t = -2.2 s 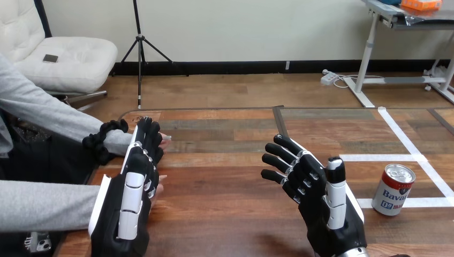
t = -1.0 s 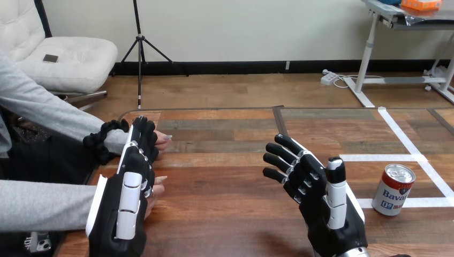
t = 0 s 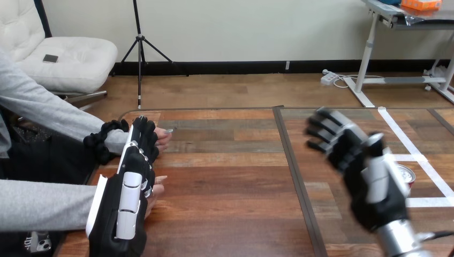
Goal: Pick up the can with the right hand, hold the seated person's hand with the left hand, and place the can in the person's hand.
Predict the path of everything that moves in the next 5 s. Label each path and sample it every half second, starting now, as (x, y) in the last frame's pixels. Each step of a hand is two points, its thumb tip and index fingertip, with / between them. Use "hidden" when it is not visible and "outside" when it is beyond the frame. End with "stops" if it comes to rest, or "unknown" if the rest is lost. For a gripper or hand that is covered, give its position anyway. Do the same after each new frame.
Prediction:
right robot hand: (377, 135)/(319, 111) (407, 116)/(352, 93) (430, 109)/(377, 86) (446, 105)/(395, 83) (451, 107)/(411, 85) (453, 112)/(422, 92) (453, 119)/(425, 101) (453, 122)/(429, 105) (453, 123)/(436, 106) (453, 128)/(436, 118) (453, 128)/(435, 126)

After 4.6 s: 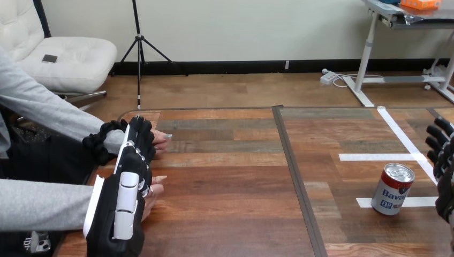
right robot hand: (453, 129)/(436, 121) (453, 128)/(435, 127) (453, 128)/(431, 136) (449, 131)/(429, 139) (445, 133)/(428, 142) (439, 135)/(425, 145) (428, 137)/(422, 145) (416, 142)/(421, 146) (405, 148)/(420, 147) (394, 154)/(419, 148) (389, 157)/(418, 148)

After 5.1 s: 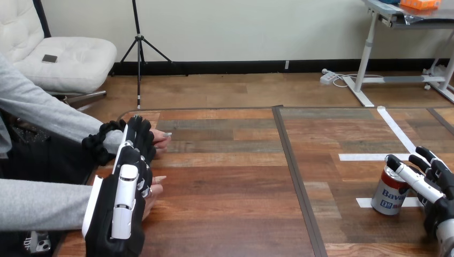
right robot hand: (388, 158)/(418, 148) (384, 162)/(418, 148) (379, 166)/(415, 148) (375, 167)/(410, 147) (372, 168)/(405, 145) (369, 168)/(401, 143) (368, 169)/(398, 143) (368, 170)/(397, 143) (367, 172)/(395, 143) (366, 174)/(393, 144) (365, 176)/(391, 148)

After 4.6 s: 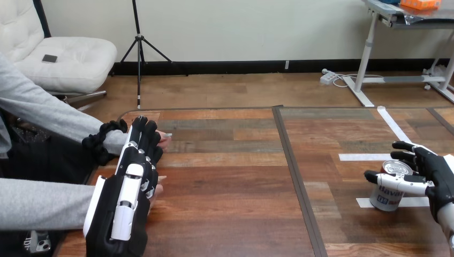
red and white can: (391, 186) (391, 186) (391, 186) (392, 186) (392, 185) (395, 184) (396, 185) (395, 184) (394, 183) (393, 182) (391, 175)
right robot hand: (365, 174)/(393, 145) (365, 176)/(390, 149) (364, 178)/(387, 153) (364, 180)/(385, 157) (366, 181)/(388, 160) (367, 183)/(393, 164) (367, 183)/(394, 165) (366, 183)/(393, 164) (364, 183)/(391, 162) (363, 182)/(389, 161) (360, 176)/(383, 154)

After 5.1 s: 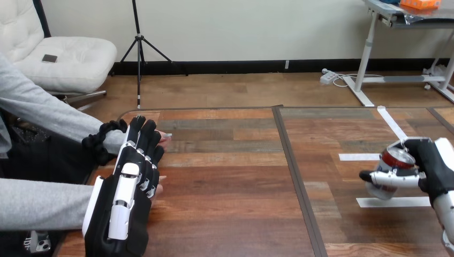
red and white can: (390, 173) (385, 166) (379, 158) (375, 154) (369, 153) (364, 155) (362, 156) stops
left robot hand: (134, 153)/(137, 117) (134, 152)/(137, 116) (134, 152)/(137, 116) (135, 152)/(137, 116) (137, 154)/(139, 118) (145, 161)/(148, 124) (163, 175)/(163, 133) (172, 187)/(135, 115) (174, 194)/(133, 99) (171, 197)/(137, 99) (167, 205)/(143, 108)
right robot hand: (360, 175)/(382, 153) (354, 168)/(375, 147) (349, 160)/(368, 141) (344, 157)/(362, 137) (338, 157)/(355, 135) (333, 161)/(349, 138) (331, 163)/(347, 139) (331, 163)/(346, 140) (330, 163)/(345, 140) stops

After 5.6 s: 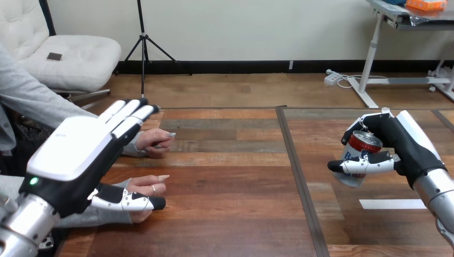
left robot hand: (165, 202)/(157, 109) (163, 204)/(162, 118) (154, 218)/(162, 140) (149, 222)/(155, 146) (144, 226)/(149, 152) (139, 231)/(143, 158) (128, 237)/(131, 162) (117, 243)/(119, 167) (107, 247)/(109, 171) (106, 246)/(105, 170) (98, 243)/(101, 168)

